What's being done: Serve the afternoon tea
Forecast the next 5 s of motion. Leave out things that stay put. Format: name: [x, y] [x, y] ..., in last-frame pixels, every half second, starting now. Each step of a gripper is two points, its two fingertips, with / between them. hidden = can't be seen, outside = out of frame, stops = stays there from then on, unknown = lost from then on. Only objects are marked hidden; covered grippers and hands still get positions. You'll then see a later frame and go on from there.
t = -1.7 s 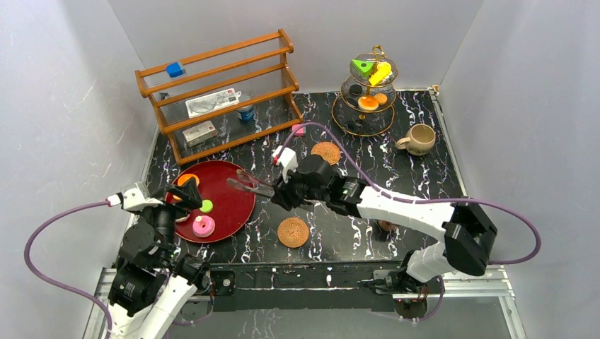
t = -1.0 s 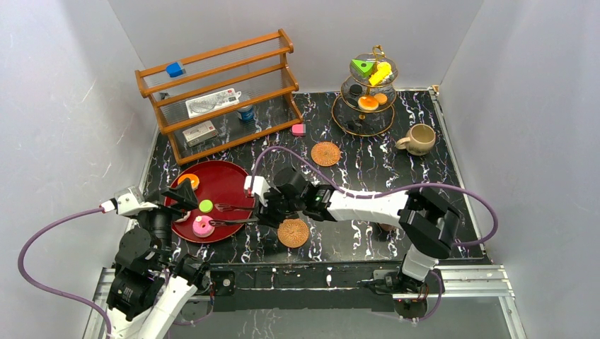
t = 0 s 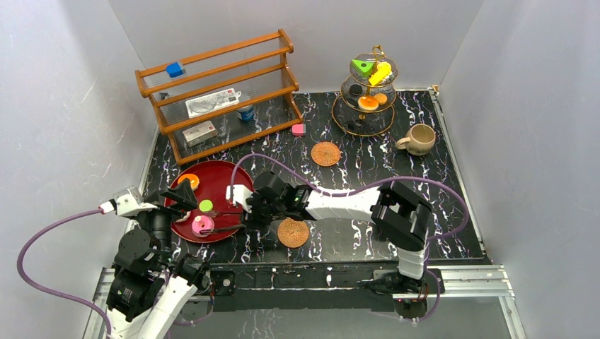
metal tongs: [228, 222] [226, 222] [226, 221] [232, 212] [263, 181] [309, 141] [323, 139] [335, 138] [348, 137] [350, 130] [351, 125]
pink donut: [203, 226] [202, 225] [202, 224] [207, 212] [243, 175] [297, 124] [313, 120] [328, 118] [342, 115] [345, 109] [346, 104]
robot's right gripper: [246, 228]/[248, 212] [245, 227]/[246, 212] [245, 226]/[246, 213] [250, 219]/[252, 207] [274, 190]/[280, 179] [318, 154]/[329, 148] [338, 148]/[350, 145] [344, 146]/[355, 145] [345, 140]/[356, 140] [346, 132]/[357, 133] [344, 125]/[358, 126]

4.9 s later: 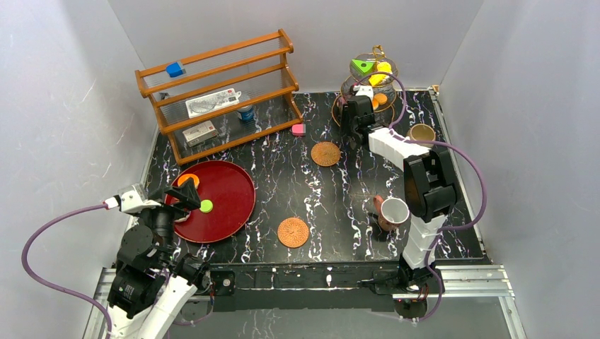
metal tongs: [351, 125] [351, 127] [342, 139] [310, 162] [270, 186] [246, 199] [233, 206] [240, 205] [247, 203] [277, 179] [319, 158]
green macaron: [206, 206] [206, 206] [206, 206] [206, 206] [206, 206] [206, 206] [209, 205] [216, 201] [224, 198] [253, 165] [301, 139]
robot's right gripper: [344, 125]/[358, 126] [345, 129]/[359, 129] [340, 140]/[354, 140] [310, 166]/[321, 162] [270, 203]/[277, 192] [250, 212]/[255, 199] [241, 216]/[245, 204] [244, 214]/[248, 204] [254, 208]/[259, 198] [276, 181]/[283, 174] [316, 158]/[326, 154]

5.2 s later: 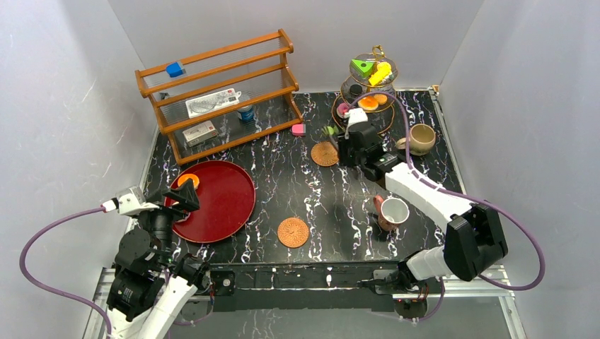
metal tongs: [343, 151] [368, 151] [376, 147] [383, 143] [380, 136] [378, 133] [381, 138] [377, 150] [346, 165] [298, 171] [255, 173]
green macaron: [329, 130] [363, 128] [370, 125] [378, 122] [373, 115] stops
robot's right gripper: [338, 154]/[348, 152] [366, 150]/[376, 150] [376, 147]/[386, 148] [378, 142]/[387, 144] [375, 135]/[384, 137] [372, 131]/[384, 133] [378, 135]/[390, 137] [371, 152]/[382, 154] [342, 169]/[352, 170] [293, 178]/[302, 177] [249, 181]/[259, 179]

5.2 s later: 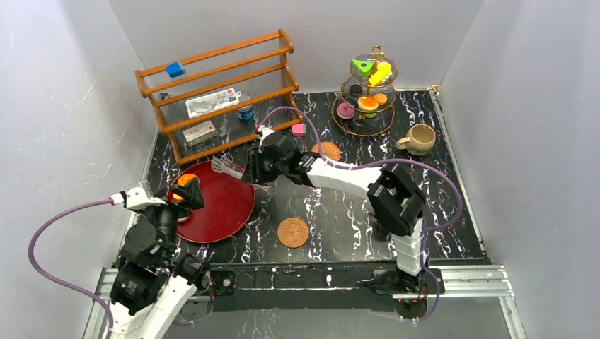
metal tongs: [241, 173] [229, 184] [224, 187] [221, 189] [219, 189] [226, 186] [238, 178] [279, 159] [322, 150] [361, 150] [379, 151]
orange donut: [188, 183] [188, 183] [187, 183] [186, 183] [185, 183] [192, 178] [205, 171] [248, 145] [297, 132] [343, 130] [365, 130]
robot's right gripper: [241, 181]/[250, 179] [230, 189]/[239, 187] [222, 192]/[232, 190] [216, 191]/[225, 190] [217, 194]/[225, 194] [223, 192]/[229, 191] [238, 182]/[245, 180] [277, 163]/[284, 163] [324, 152]/[331, 153] [358, 150]/[365, 153] [378, 149]/[384, 152]

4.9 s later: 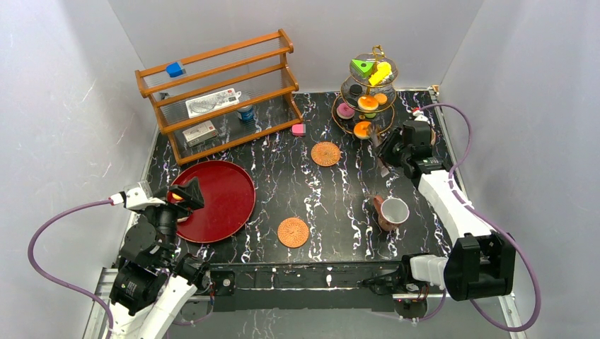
metal tongs: [378, 152] [387, 147] [392, 134] [391, 130] [390, 127] [394, 126] [397, 135] [364, 157] [321, 176] [279, 191] [240, 204]
orange donut: [363, 130] [375, 127] [380, 119] [379, 116] stops
robot's left gripper: [167, 184]/[195, 176] [167, 184]/[195, 176] [166, 184]/[194, 176] [166, 184]/[194, 176] [166, 184]/[194, 176] [165, 185]/[193, 176] [166, 184]/[194, 176] [173, 182]/[202, 174] [179, 181]/[208, 174] [174, 181]/[203, 173] [169, 180]/[198, 173]
robot's right gripper: [375, 149]/[381, 153] [385, 145]/[391, 149] [388, 133]/[393, 137] [388, 129]/[393, 133] [385, 126]/[391, 131] [392, 123]/[400, 129] [392, 133]/[400, 138] [365, 158]/[374, 161] [317, 179]/[326, 180] [266, 200]/[275, 198] [233, 211]/[241, 207]

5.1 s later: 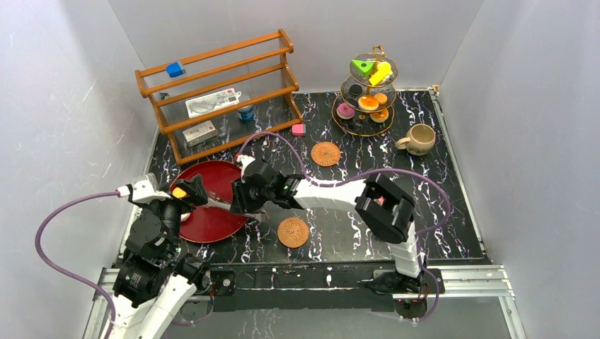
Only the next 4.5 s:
metal tongs: [232, 207] [218, 209] [217, 212] [217, 215] [219, 215] [226, 211] [243, 193] [280, 178] [318, 163] [355, 149]
white donut: [181, 214] [181, 214] hidden hidden hidden [192, 203] [210, 182] [254, 163] [298, 145] [343, 126]
robot's right gripper: [230, 212]/[238, 208] [216, 212]/[225, 208] [215, 220]/[225, 216] [210, 217]/[219, 212] [215, 218]/[222, 215] [225, 214]/[231, 211] [242, 197]/[249, 195] [285, 165]/[293, 164] [329, 151]/[337, 152] [353, 150]/[360, 152]

